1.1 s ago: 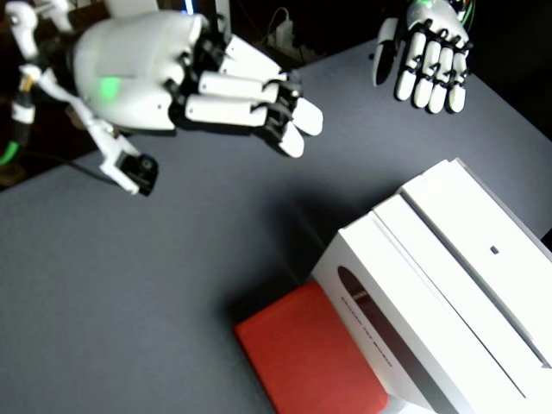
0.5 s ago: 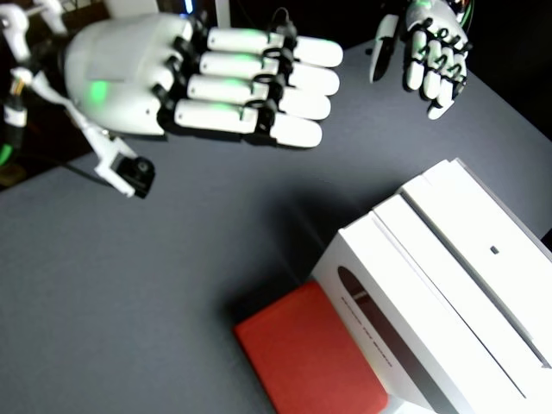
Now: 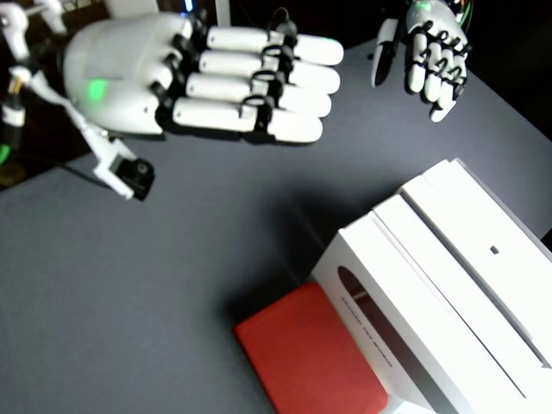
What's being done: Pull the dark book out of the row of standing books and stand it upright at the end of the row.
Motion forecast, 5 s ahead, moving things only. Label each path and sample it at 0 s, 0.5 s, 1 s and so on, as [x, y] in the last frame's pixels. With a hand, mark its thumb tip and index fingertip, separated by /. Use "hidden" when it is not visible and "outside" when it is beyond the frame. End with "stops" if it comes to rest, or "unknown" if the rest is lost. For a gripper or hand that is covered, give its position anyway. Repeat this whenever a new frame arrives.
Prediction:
dark Let It Be book: [422, 285] [422, 285] [422, 285] [422, 285] [422, 285] [422, 285] [419, 278] [411, 256] [395, 230] [367, 201] [330, 178]
left robot hand: [231, 73]/[341, 53] [273, 107]/[391, 95] [315, 140]/[442, 137] [338, 155]/[461, 164] [324, 173]/[425, 203] [323, 179]/[411, 219] [320, 161]/[400, 207] [303, 116]/[376, 167] [285, 95]/[352, 138] [263, 73]/[321, 115] [253, 59]/[307, 92]
right robot hand: [375, 85]/[414, 92] [381, 85]/[419, 92] [386, 86]/[423, 91] [386, 85]/[424, 91] [386, 85]/[424, 93] [386, 87]/[423, 95] [388, 87]/[426, 95] [389, 86]/[429, 95] stops

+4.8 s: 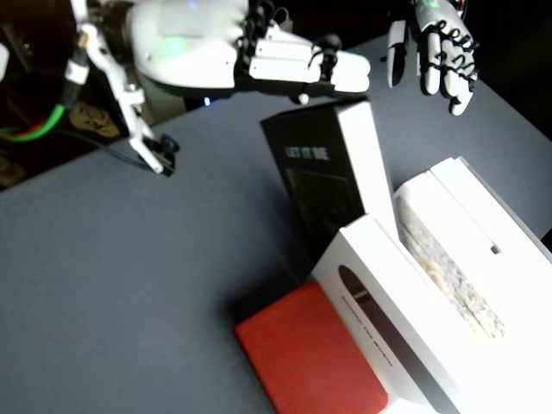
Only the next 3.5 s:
dark Let It Be book: [335, 180] [323, 173] [316, 164] [332, 170] stops
left robot hand: [257, 67]/[303, 101] [246, 47]/[313, 78] [224, 0]/[319, 4] [237, 39]/[343, 30] [229, 39]/[336, 21] [216, 36]/[328, 12] [216, 34]/[327, 6] [216, 33]/[327, 3]
right robot hand: [392, 85]/[431, 93] [391, 85]/[432, 94] [393, 86]/[432, 95] [393, 88]/[434, 95] [391, 85]/[435, 92] [392, 84]/[441, 86] [395, 83]/[445, 82] [396, 83]/[448, 79]

